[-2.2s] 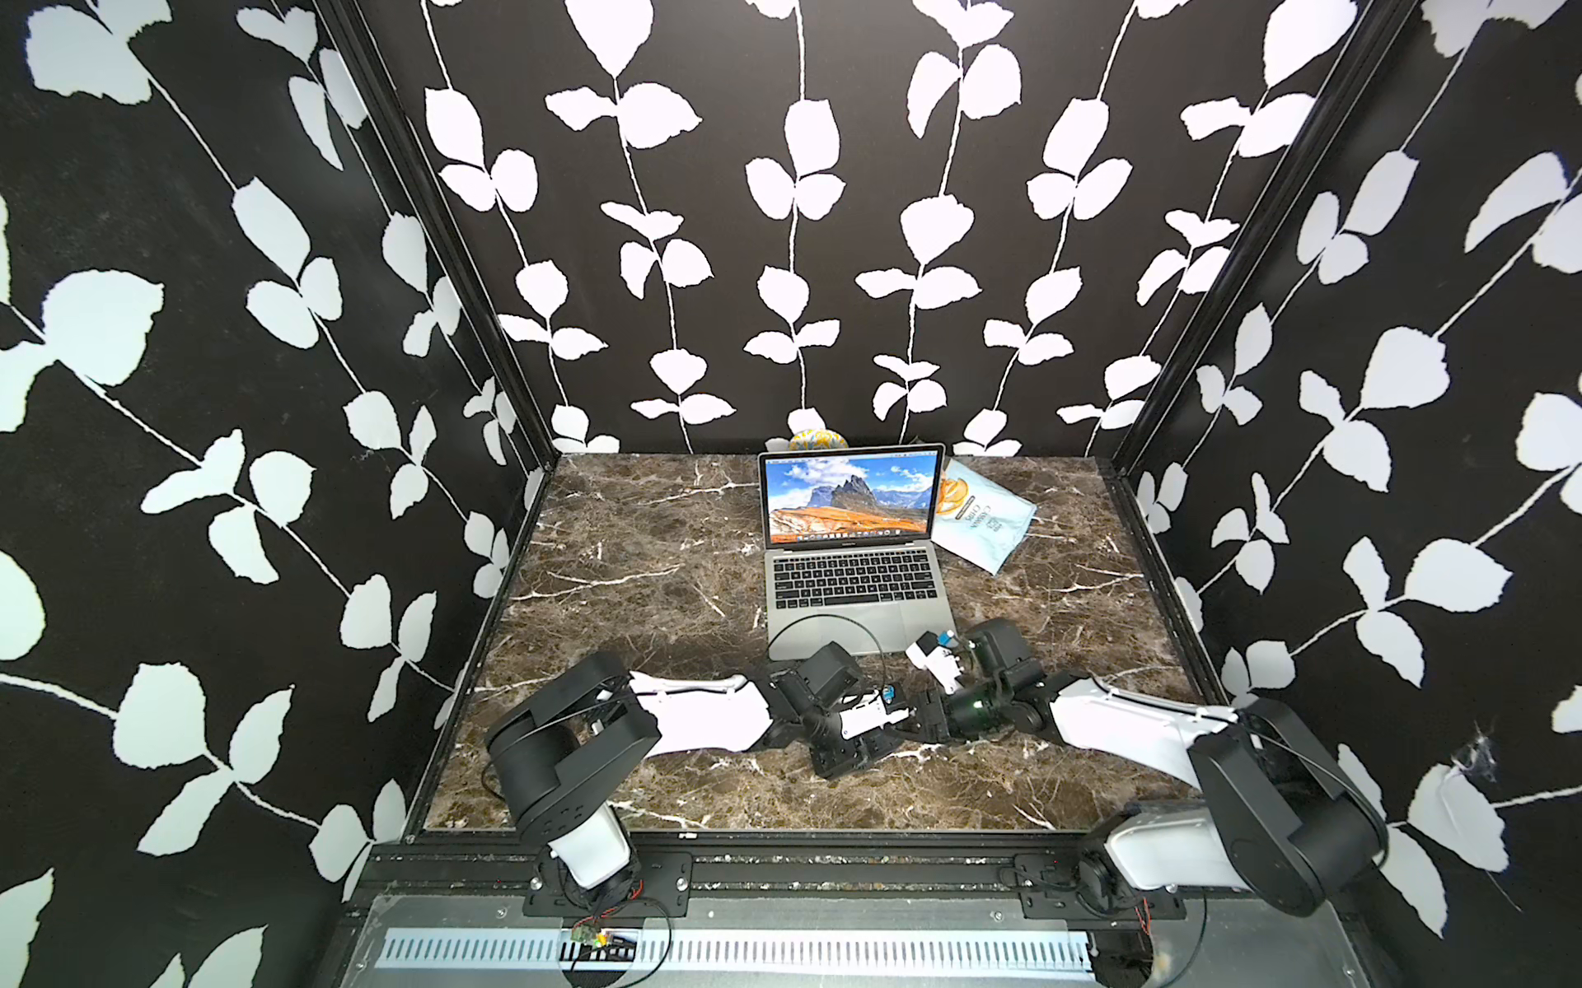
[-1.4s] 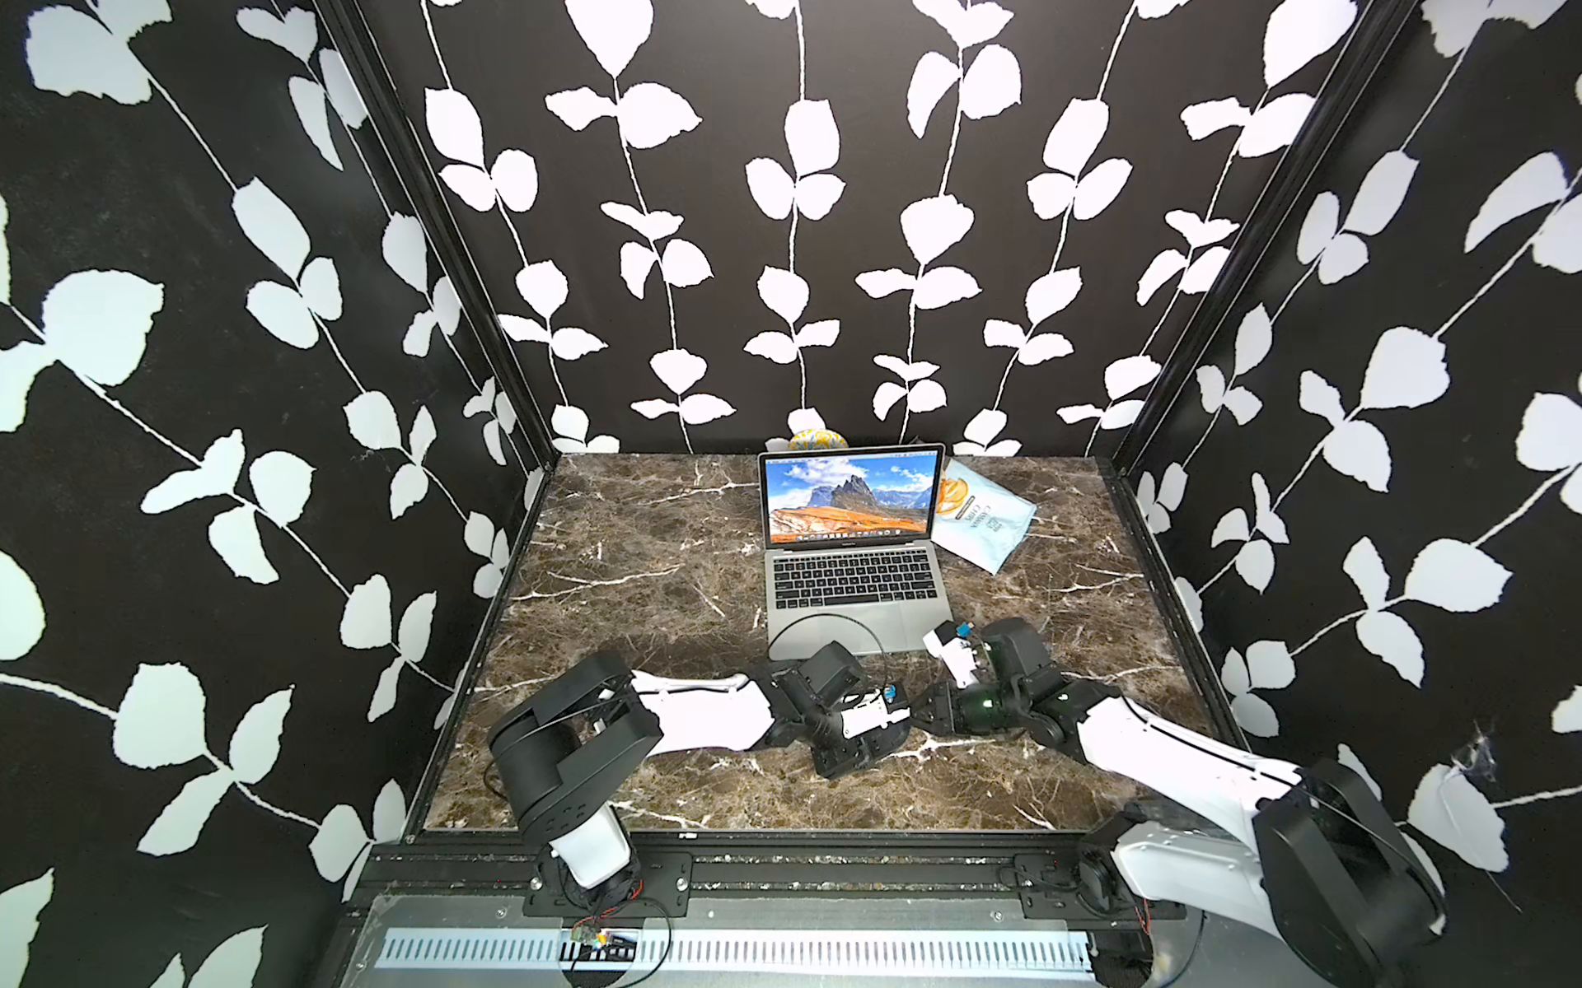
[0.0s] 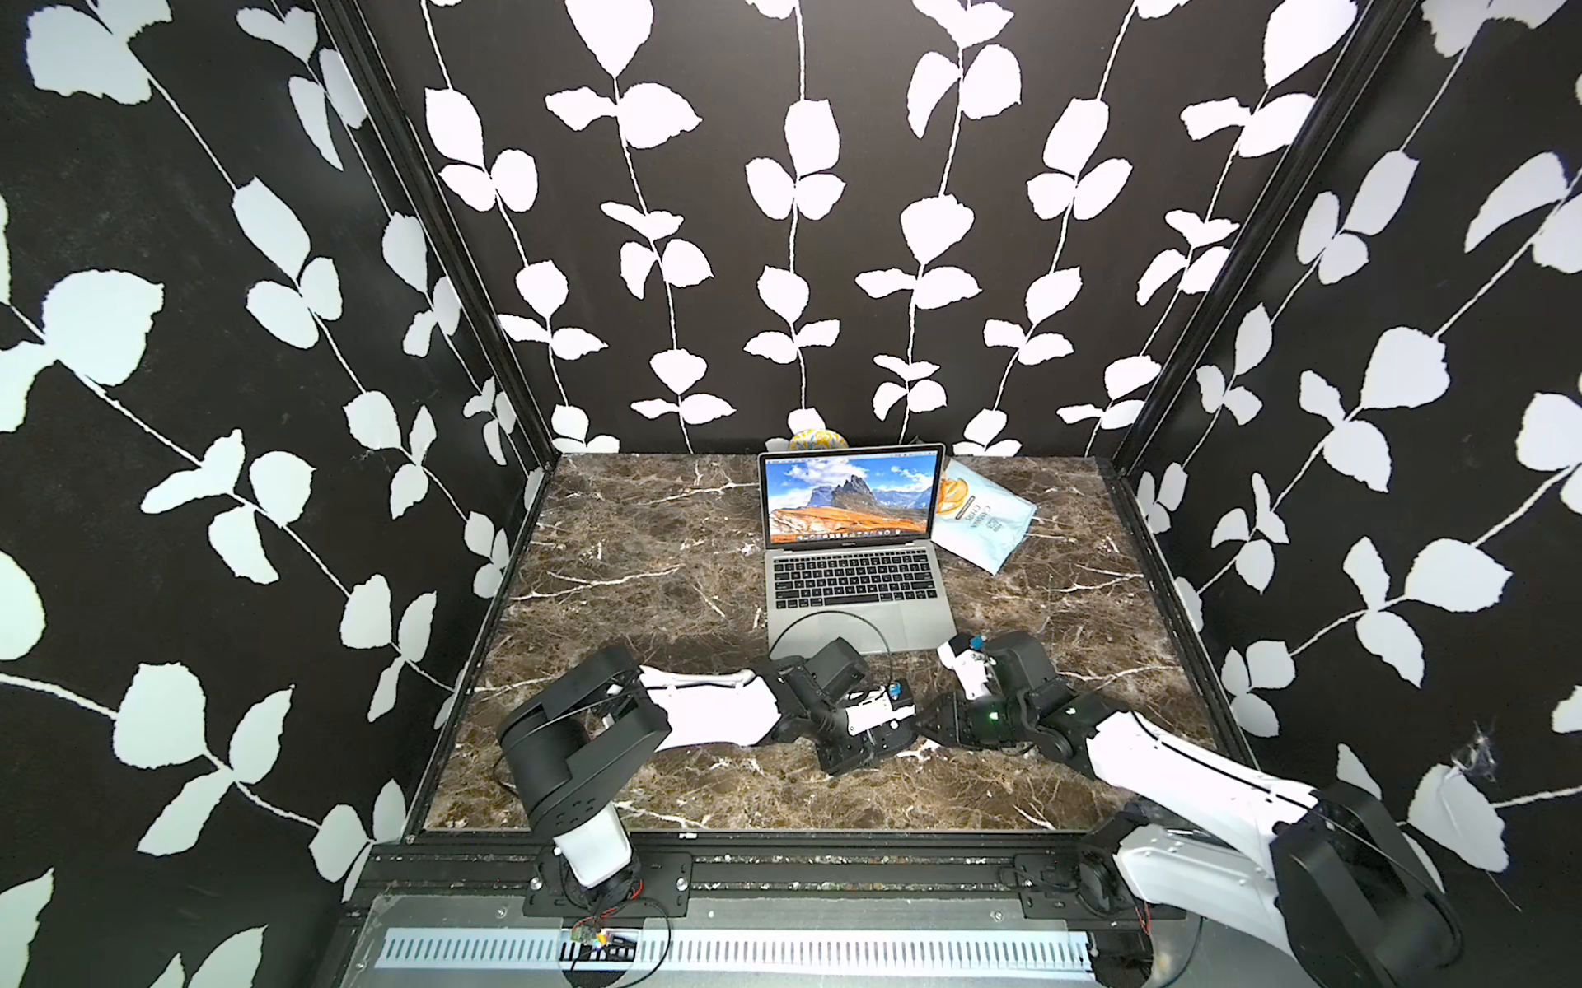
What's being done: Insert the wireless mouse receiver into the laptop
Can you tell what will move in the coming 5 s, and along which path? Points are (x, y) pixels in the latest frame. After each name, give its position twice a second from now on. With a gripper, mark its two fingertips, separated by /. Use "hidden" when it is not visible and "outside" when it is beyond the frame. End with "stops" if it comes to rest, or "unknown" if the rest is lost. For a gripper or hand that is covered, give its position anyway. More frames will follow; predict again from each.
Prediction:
black wireless mouse: (882, 739) (885, 739) (885, 739) (878, 742) (875, 704) (899, 653) (932, 636) (926, 667) (890, 726) stops
robot's left gripper: (864, 730)/(875, 764) (866, 730)/(877, 763) (867, 729)/(878, 763) (867, 729)/(878, 763) (857, 687)/(877, 718) (887, 662)/(906, 692) (907, 672)/(920, 701) (767, 618)/(815, 642) (730, 631)/(784, 645) (614, 589)/(676, 583) (616, 605)/(673, 608)
robot's right gripper: (911, 725)/(921, 727) (909, 720)/(917, 722) (908, 725)/(916, 727) (904, 722)/(916, 724) (925, 667)/(942, 667) (909, 662)/(908, 641) (894, 663)/(889, 643) (893, 665)/(919, 653) (862, 736)/(881, 703) (906, 659)/(951, 624) (1039, 625)/(1099, 633)

